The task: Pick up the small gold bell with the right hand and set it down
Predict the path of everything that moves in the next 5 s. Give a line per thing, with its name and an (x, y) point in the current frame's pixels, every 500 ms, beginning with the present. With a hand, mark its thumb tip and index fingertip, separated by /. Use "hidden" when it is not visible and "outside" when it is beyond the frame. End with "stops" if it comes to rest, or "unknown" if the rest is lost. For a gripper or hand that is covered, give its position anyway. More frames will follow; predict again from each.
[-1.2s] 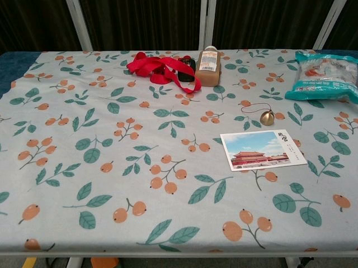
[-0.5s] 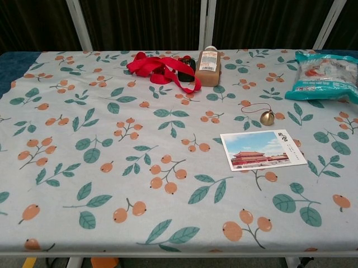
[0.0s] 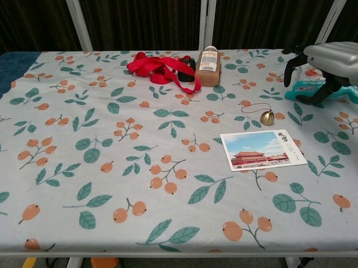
small gold bell with red string: (267, 117) (267, 117) (267, 117) (267, 117) (267, 117) (267, 117) (265, 103) (264, 62) (264, 50) (272, 49) (276, 51)
right robot hand: (296, 97)/(286, 86) (278, 108)/(270, 99) (270, 113)/(264, 106) (269, 113)/(266, 109) (271, 113)/(269, 110) (271, 113)/(270, 110) (271, 99)/(269, 96) (271, 57)/(270, 53) (272, 45)/(271, 41) (280, 45)/(279, 41) (284, 46)/(283, 42)

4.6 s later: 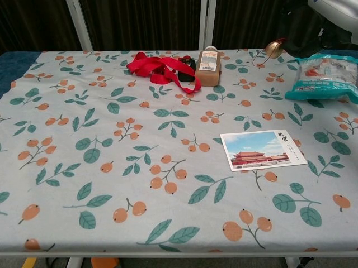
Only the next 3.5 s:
small gold bell with red string: (274, 49) (276, 51) (278, 54) (282, 69) (287, 99) (283, 110) (282, 113) (281, 113)
right robot hand: (282, 45)/(281, 41) (285, 47)/(284, 43) (287, 50)/(286, 45) (291, 64)/(289, 60) (294, 94)/(291, 91) (289, 105)/(286, 102) (291, 113)/(289, 107) (315, 101)/(305, 83)

